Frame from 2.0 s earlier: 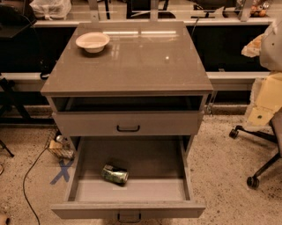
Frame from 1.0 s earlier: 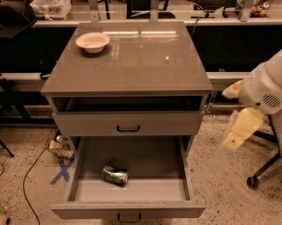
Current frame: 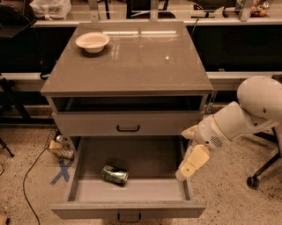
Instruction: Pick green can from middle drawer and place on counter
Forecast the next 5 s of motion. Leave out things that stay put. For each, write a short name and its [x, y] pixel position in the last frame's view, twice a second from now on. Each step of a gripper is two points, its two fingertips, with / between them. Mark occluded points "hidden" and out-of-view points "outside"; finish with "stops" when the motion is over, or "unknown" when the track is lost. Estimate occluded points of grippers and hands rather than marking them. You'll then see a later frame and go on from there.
robot gripper with yellow fingers: [179, 177]/[182, 134] [167, 179]/[174, 140] [154, 181]/[167, 146] [142, 185]/[154, 154] [133, 189]/[146, 158] [127, 188]/[143, 157] [121, 185]/[140, 156] [115, 186]/[135, 156] [108, 185]/[129, 156] [104, 184]/[123, 159] [104, 182]/[119, 161]

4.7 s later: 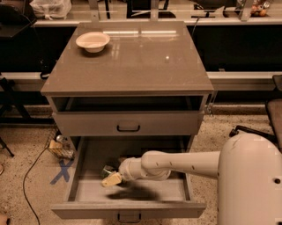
green can: [115, 174] [115, 174] [116, 174] [120, 169] [124, 169] [128, 168] [136, 162] [148, 156] [155, 152] [161, 139] [175, 111]
robot gripper with yellow fingers: [103, 184]/[120, 160] [105, 181]/[119, 161] [108, 179]/[117, 163] [115, 173]/[121, 160] [119, 173]/[124, 159] [123, 172]/[128, 157] [130, 168]/[136, 151] [140, 164]/[147, 145] [147, 160]/[154, 140] [154, 146]/[161, 126] [167, 119]/[176, 98]

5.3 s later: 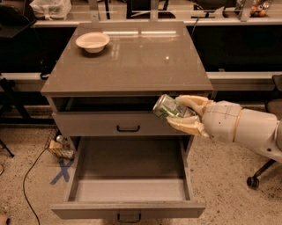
green can: [175, 112] [174, 94] [173, 65] [166, 54] [159, 43] [149, 40] [138, 38] [133, 43] [130, 47] [128, 52] [125, 56]
robot gripper with yellow fingers: [167, 119]/[175, 99] [166, 101]/[174, 80] [166, 71]/[173, 50] [159, 58]/[167, 39] [152, 45]/[160, 28] [141, 42]/[149, 27] [130, 38]/[138, 25] [125, 44]/[133, 31] [123, 48]/[130, 35] [120, 52]/[128, 40] [123, 56]/[136, 38]

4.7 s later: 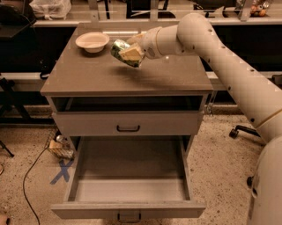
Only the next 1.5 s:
green can: [127, 53] [124, 57] [121, 60] [119, 63]
robot gripper with yellow fingers: [119, 54]/[127, 41] [125, 58]/[141, 36] [130, 62]/[154, 31] [134, 64]/[163, 28]

